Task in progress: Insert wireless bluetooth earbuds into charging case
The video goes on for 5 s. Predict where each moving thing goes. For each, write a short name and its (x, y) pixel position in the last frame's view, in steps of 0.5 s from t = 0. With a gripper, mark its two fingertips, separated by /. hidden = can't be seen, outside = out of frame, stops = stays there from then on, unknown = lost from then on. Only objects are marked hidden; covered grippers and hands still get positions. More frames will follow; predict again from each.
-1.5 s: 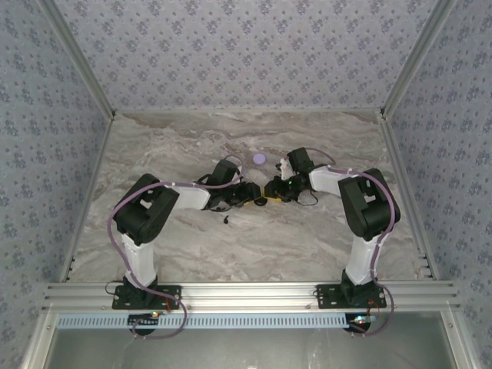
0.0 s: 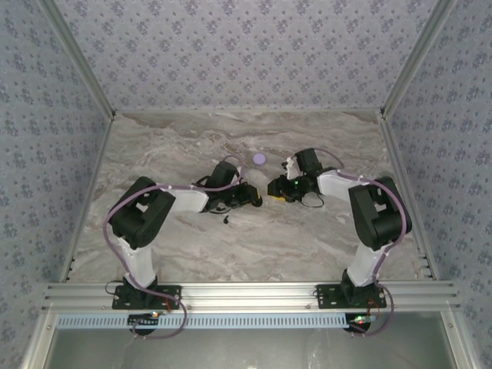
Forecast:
black round charging case: (257, 201) (253, 196) (250, 190) (248, 186) (248, 186) (251, 179) (252, 169) (248, 170) (247, 171) (248, 172) (250, 174)
robot's left gripper: (258, 196)/(261, 195) (248, 172)/(251, 172) (249, 179)/(250, 180) (249, 180)/(250, 182) (250, 181)/(251, 182) (243, 168)/(250, 177) (240, 173)/(248, 181) (243, 170)/(248, 175) stops
robot's right gripper: (265, 192)/(271, 194) (271, 178)/(277, 177) (260, 183)/(265, 176) (252, 187)/(255, 182) (249, 188)/(250, 185) (254, 181)/(254, 179) (256, 171)/(257, 169) (251, 173)/(252, 171) (250, 174)/(251, 172) (250, 174)/(252, 172) (257, 181)/(262, 176)

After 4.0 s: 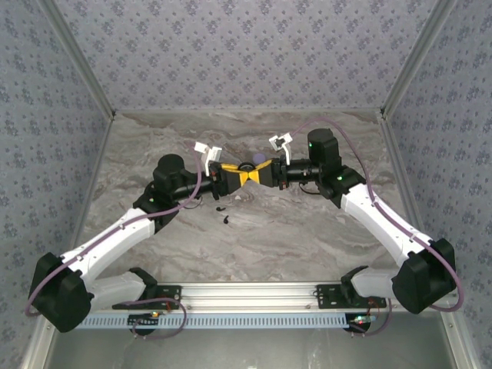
black round charging case: (247, 171) (248, 172) (250, 174) (252, 181) (253, 182) (254, 181) (253, 183) (238, 178) (227, 180) stops
robot's left gripper: (245, 170)/(248, 174) (246, 171)/(248, 173) (247, 172)/(249, 175) (250, 178)/(252, 183) (252, 181)/(253, 185) (252, 182)/(254, 186) (251, 184)/(253, 188) (234, 179)/(237, 184) (224, 182)/(227, 187) stops
robot's right gripper: (250, 174)/(251, 172) (250, 174)/(252, 172) (257, 181)/(262, 176) (260, 183)/(265, 177) (258, 183)/(264, 176) (260, 177)/(268, 169) (271, 165)/(283, 160) (264, 177)/(275, 175) (233, 196)/(243, 194) (217, 207)/(225, 203) (218, 216)/(227, 211)

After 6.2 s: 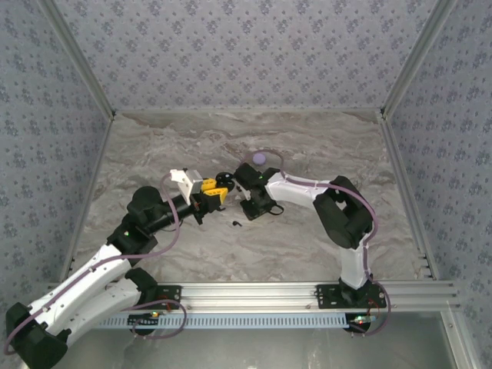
black earbud: (237, 224) hidden hidden hidden (250, 224) hidden hidden (264, 211) stops
robot's right gripper: (248, 214)/(254, 210) (237, 221)/(241, 217) (236, 225)/(240, 222) (236, 225)/(239, 223) (246, 219)/(248, 218) (263, 213)/(266, 212) (258, 213)/(267, 210) (253, 205)/(262, 202) (254, 209)/(262, 206) stops

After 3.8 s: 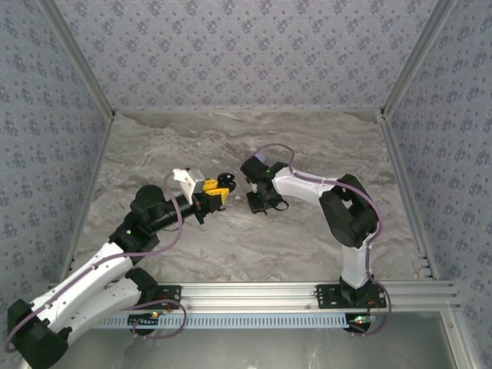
black round charging case: (227, 182) (227, 182) (227, 182) (228, 182) (231, 183) (234, 182) (235, 181) (238, 179) (244, 180) (248, 178) (248, 177)
robot's left gripper: (224, 184)/(227, 188) (224, 184)/(227, 188) (224, 184)/(227, 188) (224, 184)/(227, 188) (229, 185)/(232, 188) (232, 182)/(236, 185) (234, 182)/(237, 185) (237, 180)/(240, 182) (243, 182)/(246, 184) (247, 179)/(250, 181) (248, 178)/(251, 180)
robot's right gripper: (254, 207)/(262, 204) (255, 209)/(262, 206) (256, 210)/(263, 207) (257, 209)/(262, 207) (262, 207)/(267, 206) (274, 199)/(278, 198) (269, 183)/(273, 182) (257, 173)/(261, 171) (251, 164)/(255, 162) (247, 163)/(251, 161) (245, 165)/(249, 162)

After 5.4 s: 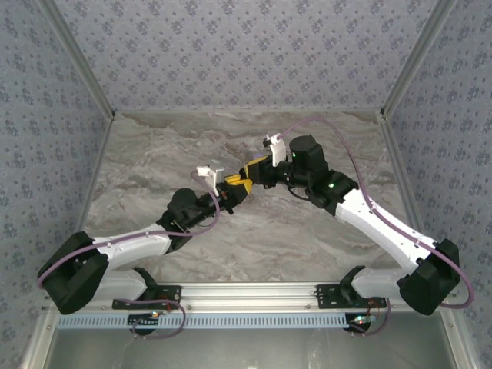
robot's right gripper: (244, 166)/(247, 163) (243, 166)/(247, 163) (243, 166)/(247, 163) (244, 166)/(248, 164) (245, 169)/(251, 165) (245, 171)/(255, 165) (243, 172)/(256, 165) (248, 173)/(258, 168) (246, 174)/(252, 170) (243, 175)/(253, 168) (247, 175)/(258, 169)

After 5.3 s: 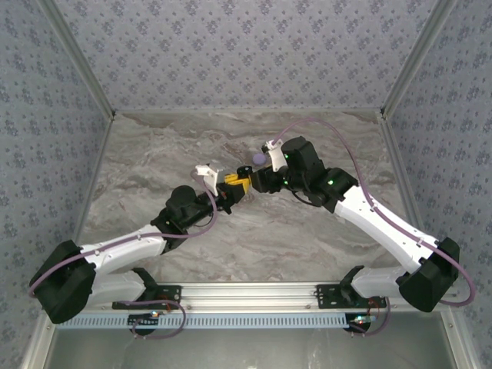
black round charging case: (245, 175) (244, 177) (228, 180) (216, 184) (213, 185) (212, 185) (211, 185) (211, 186) (212, 187) stops
black earbud: hidden hidden (221, 209) (221, 209) hidden hidden hidden hidden hidden (264, 198) hidden
robot's left gripper: (245, 177)/(248, 179) (244, 179)/(247, 181) (226, 182)/(230, 184) (212, 187)/(216, 189) (210, 188)/(214, 191) (209, 188)/(213, 191) (209, 188)/(213, 191) (208, 188)/(212, 191) (210, 189)/(214, 192) stops
robot's right gripper: (250, 175)/(261, 169) (254, 173)/(266, 168) (256, 176)/(268, 173) (231, 198)/(240, 194) (213, 205)/(222, 199) (209, 210)/(219, 202) (211, 210)/(219, 203) (216, 206)/(220, 202) (240, 196)/(245, 194) (255, 193)/(264, 192) (254, 199)/(266, 197)

